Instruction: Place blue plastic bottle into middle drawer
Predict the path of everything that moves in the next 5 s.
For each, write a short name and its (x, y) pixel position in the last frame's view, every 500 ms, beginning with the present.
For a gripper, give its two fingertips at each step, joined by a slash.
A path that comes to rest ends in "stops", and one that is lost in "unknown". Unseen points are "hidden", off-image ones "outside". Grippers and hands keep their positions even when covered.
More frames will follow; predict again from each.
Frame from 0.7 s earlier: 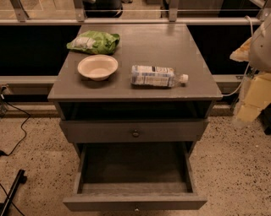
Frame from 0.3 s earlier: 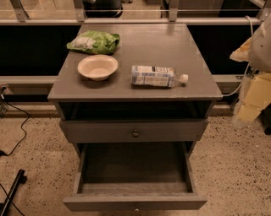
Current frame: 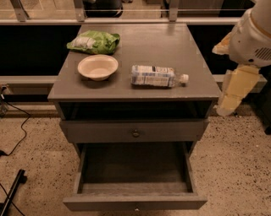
clear plastic bottle with blue label: (158, 77) (158, 77) (158, 76) (158, 76) (157, 75) (159, 75) (168, 76) (180, 80) (180, 91) (175, 111) (173, 132)
robot gripper with yellow fingers: (222, 113)/(213, 51) (195, 95)/(185, 42) (179, 88)/(171, 46) (169, 88)/(164, 57) (159, 88)/(157, 67) (160, 87)/(158, 66) (169, 90)/(167, 66) (179, 96)/(177, 68) (178, 107)/(177, 81) (174, 125)/(173, 101) (173, 146)/(171, 124)

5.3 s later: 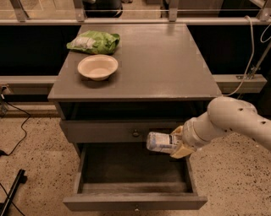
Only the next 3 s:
clear plastic bottle with blue label: (173, 144) (167, 154) (161, 164) (154, 172) (147, 175) (143, 174) (143, 176)
robot gripper with yellow fingers: (172, 157)/(170, 136) (167, 166)/(165, 146) (162, 175)/(160, 156) (154, 184)/(153, 164) (147, 186)/(146, 167) (143, 185)/(144, 165) (143, 186)/(143, 164)

